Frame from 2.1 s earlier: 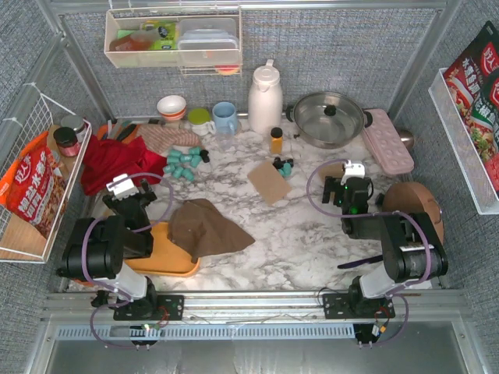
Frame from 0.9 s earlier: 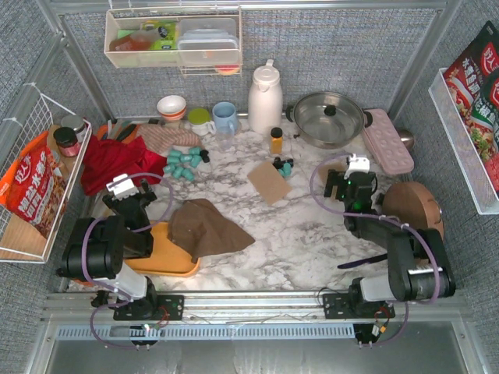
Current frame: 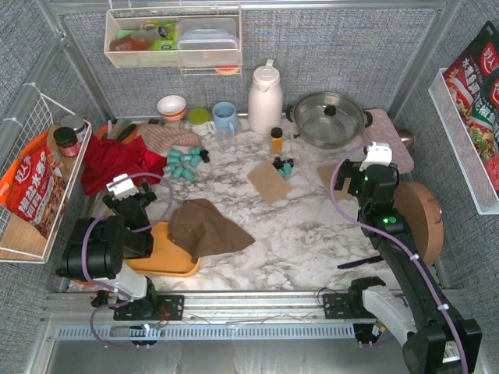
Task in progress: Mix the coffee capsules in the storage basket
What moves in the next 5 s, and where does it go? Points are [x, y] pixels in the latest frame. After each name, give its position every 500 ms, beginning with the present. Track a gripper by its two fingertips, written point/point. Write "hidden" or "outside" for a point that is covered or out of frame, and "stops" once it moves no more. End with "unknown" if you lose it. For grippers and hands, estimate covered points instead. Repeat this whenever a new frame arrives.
brown cloth: [207, 229] [207, 229] [207, 229] [207, 229] [207, 229] [207, 229] [207, 229] [207, 229] [207, 229] [207, 225] [216, 212]
robot's left gripper: [118, 194]/[142, 183] [117, 191]/[142, 180] [108, 173]/[131, 157] [106, 177]/[129, 158] [128, 173]/[154, 163] stops
robot's right gripper: [342, 171]/[372, 174] [331, 178]/[360, 181] [309, 180]/[337, 178] [298, 185]/[325, 179] [280, 194]/[303, 181] [234, 209]/[251, 193] [204, 221]/[216, 208] [200, 225]/[209, 216] [199, 226]/[202, 223] [200, 223]/[200, 223] [208, 204]/[208, 204]

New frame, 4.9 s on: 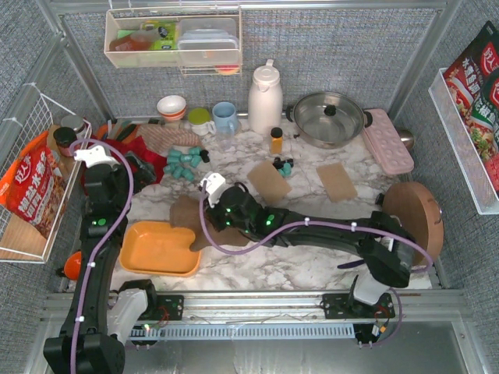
brown cloth: [209, 221] [232, 188] [282, 133] [326, 108] [335, 118] [338, 133] stops
robot's right gripper: [203, 213]/[203, 213] [235, 167]/[235, 167] [288, 93]/[288, 93] [343, 49]/[343, 49] [350, 88]/[350, 88] [339, 101]/[363, 98] [331, 92]/[359, 86] [297, 117]/[326, 110] [280, 167]/[306, 162] [280, 186]/[302, 183] [279, 187]/[298, 185]

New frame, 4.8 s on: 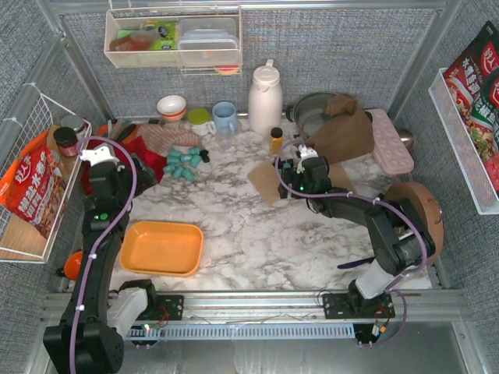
tan cardboard sheet: [269, 182] [269, 182] [264, 182] [263, 182] [262, 180] [262, 172] [283, 161] [328, 167] [343, 185] [348, 191] [349, 192]
robot's left gripper: [128, 182]/[152, 169] [142, 181]/[165, 170] [150, 179]/[173, 171] [158, 180]/[182, 175] [156, 182]/[181, 176] [152, 180]/[178, 174] [149, 178]/[175, 172] stops
robot's right gripper: [279, 188]/[299, 186] [277, 188]/[294, 187] [275, 186]/[286, 186] [276, 183]/[284, 182] [278, 182]/[281, 181] [274, 176]/[274, 176] [290, 161]/[290, 161] [353, 179]/[353, 179] [354, 185]/[354, 185] [345, 185]/[345, 185] [344, 184]/[361, 190]

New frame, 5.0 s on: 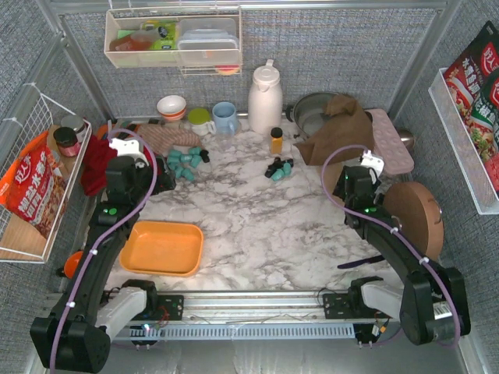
orange plastic basket: [161, 249] [161, 249] [161, 249] [161, 249] [163, 248] [175, 243] [221, 229] [239, 228] [243, 228] stops
robot's left gripper: [148, 177]/[174, 172] [151, 178]/[177, 172] [174, 193]/[201, 188] [187, 228]/[213, 223] [197, 248]/[210, 246] [216, 236]/[216, 236] [267, 224]/[267, 224] [265, 257]/[265, 257] [258, 251]/[262, 264] [243, 230]/[256, 248] [202, 204]/[229, 209]
robot's right gripper: [344, 183]/[362, 190] [346, 175]/[369, 181] [326, 183]/[349, 183] [320, 187]/[343, 185] [319, 187]/[341, 186] [318, 187]/[341, 186] [321, 186]/[344, 184] [324, 184]/[346, 183] [312, 184]/[336, 181] [289, 197]/[309, 194] [260, 210]/[272, 205]

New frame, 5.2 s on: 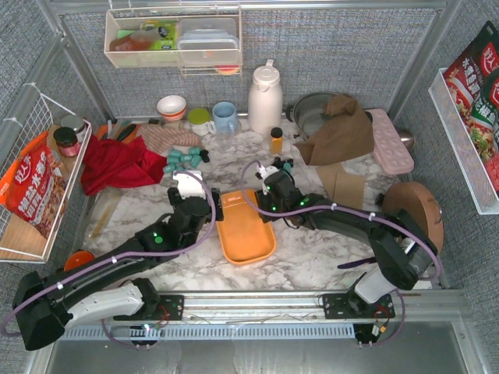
orange plastic basket: [244, 227] [252, 228] [279, 218] [295, 208] [257, 201] [241, 194] [242, 200] stops
robot's left gripper: [192, 198]/[220, 198] [190, 200]/[218, 198] [189, 199]/[218, 198] [188, 199]/[217, 198] [186, 197]/[215, 195] [181, 196]/[210, 193] [180, 196]/[208, 193] [175, 183]/[206, 182] [179, 170]/[210, 175] [184, 171]/[215, 178] [187, 170]/[218, 177]
robot's right gripper: [260, 213]/[267, 209] [268, 207]/[268, 207] [301, 202]/[301, 202] [325, 199]/[325, 199] [277, 190]/[277, 190] [261, 181]/[261, 181] [257, 185]/[266, 186] [268, 169]/[283, 168] [289, 160]/[302, 159] [284, 163]/[295, 162] [284, 165]/[293, 165]

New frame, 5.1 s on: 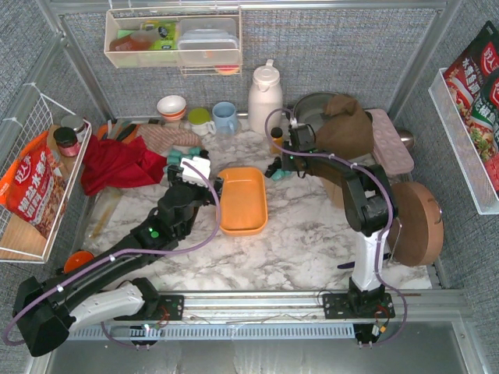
teal coffee capsule: [287, 168] [292, 169] [294, 169] [290, 175] [281, 183] [266, 189] [258, 195] [257, 196] [256, 196] hidden hidden
robot's left gripper: [187, 170]/[218, 177] [188, 170]/[218, 177] [193, 170]/[223, 179] [213, 179]/[238, 195] [236, 177]/[259, 193] [254, 188]/[270, 212] [256, 186]/[270, 207] [258, 188]/[269, 203] [257, 189]/[265, 199] [244, 175]/[255, 180] [241, 180]/[253, 181]
robot's right gripper: [284, 165]/[293, 165] [288, 164]/[293, 164] [294, 161]/[300, 161] [293, 174]/[298, 173] [286, 178]/[291, 177] [268, 184]/[272, 182] [260, 190]/[264, 188] [258, 191]/[262, 189] [257, 192]/[264, 187] [277, 184]/[291, 180] [288, 182]/[304, 180]

